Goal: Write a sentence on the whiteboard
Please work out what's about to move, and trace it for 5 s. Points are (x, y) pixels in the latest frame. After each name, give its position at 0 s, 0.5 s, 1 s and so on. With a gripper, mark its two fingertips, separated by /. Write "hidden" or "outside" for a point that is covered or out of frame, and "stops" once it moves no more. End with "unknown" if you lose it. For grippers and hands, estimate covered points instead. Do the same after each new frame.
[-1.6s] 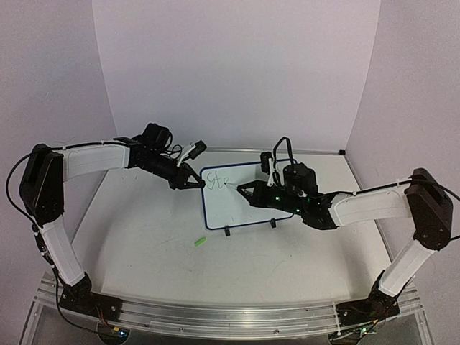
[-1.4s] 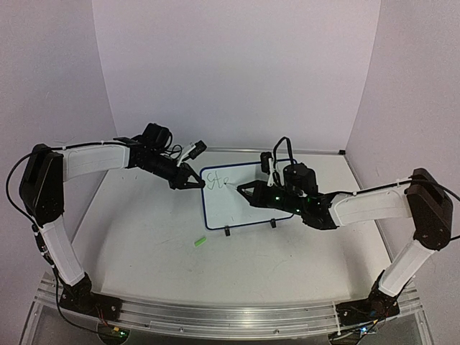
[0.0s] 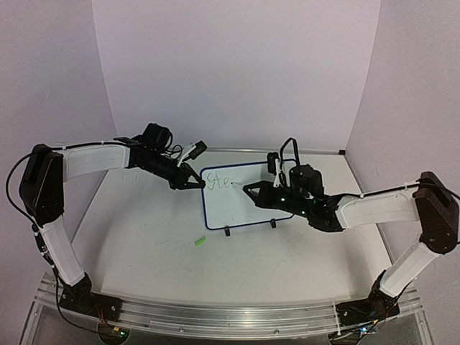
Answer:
white marker pen: (244, 189) (244, 187) (244, 186) (244, 193) (244, 194) (243, 182) (242, 181) (248, 182) (246, 187) (246, 187) (255, 184)
right gripper: (243, 190)/(244, 187) (243, 187)/(244, 184) (243, 187)/(244, 184) (243, 194)/(244, 191) (242, 195)/(243, 192) (241, 183)/(242, 180) (241, 182)/(242, 179) (246, 183)/(247, 180) (244, 188)/(245, 185) (245, 187)/(246, 185) (253, 184)/(254, 181)

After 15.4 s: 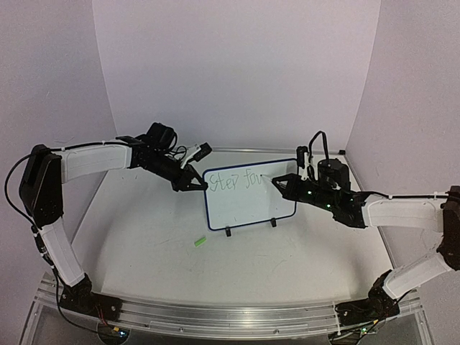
white marker pen: (273, 182) (275, 190) (275, 189) (275, 180) (278, 180) (282, 182) (285, 184) (283, 179) (280, 178) (282, 176) (283, 175)
right gripper: (272, 182)/(272, 179) (274, 191)/(275, 188) (274, 190)/(275, 187) (274, 180)/(275, 177) (277, 181)/(277, 178) (280, 183)/(281, 180) (284, 185)/(285, 182) (282, 180)/(282, 177) (279, 179)/(280, 176) (280, 177)/(281, 174) (281, 175)/(282, 172)

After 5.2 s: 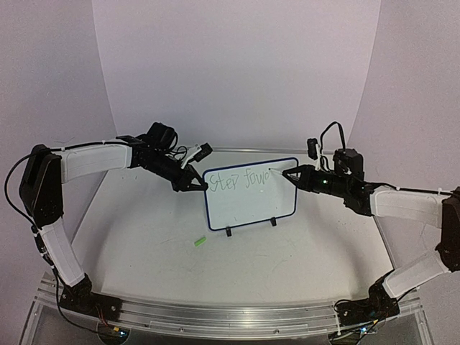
white marker pen: (284, 174) (284, 177) (286, 181) (288, 177) (289, 175) (290, 173) (290, 180) (290, 182) (290, 178) (292, 176) (293, 174)
right gripper: (282, 175)/(282, 172) (282, 178)/(283, 175) (284, 181)/(285, 178) (286, 178)/(287, 175) (287, 175)/(288, 172) (288, 173)/(289, 170) (288, 181)/(289, 178) (288, 183)/(289, 180) (289, 179)/(290, 176) (290, 177)/(290, 174) (292, 174)/(292, 172)

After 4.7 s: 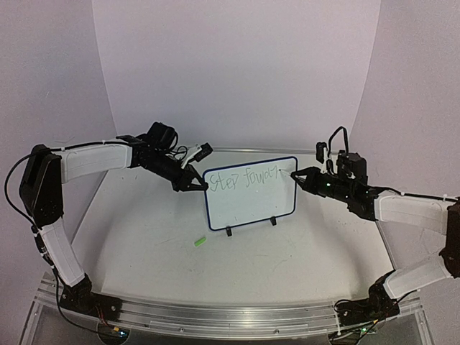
white marker pen: (293, 175) (294, 173) (299, 177) (301, 179) (299, 178) (297, 178) (297, 178) (298, 168) (298, 166) (299, 176) (303, 173)
right gripper: (290, 176)/(291, 173) (293, 174)/(294, 171) (298, 178)/(298, 175) (300, 180)/(301, 177) (297, 179)/(298, 176) (295, 178)/(296, 175) (295, 179)/(296, 176) (296, 169)/(297, 166) (296, 167)/(297, 164) (298, 177)/(299, 174) (302, 174)/(302, 171)

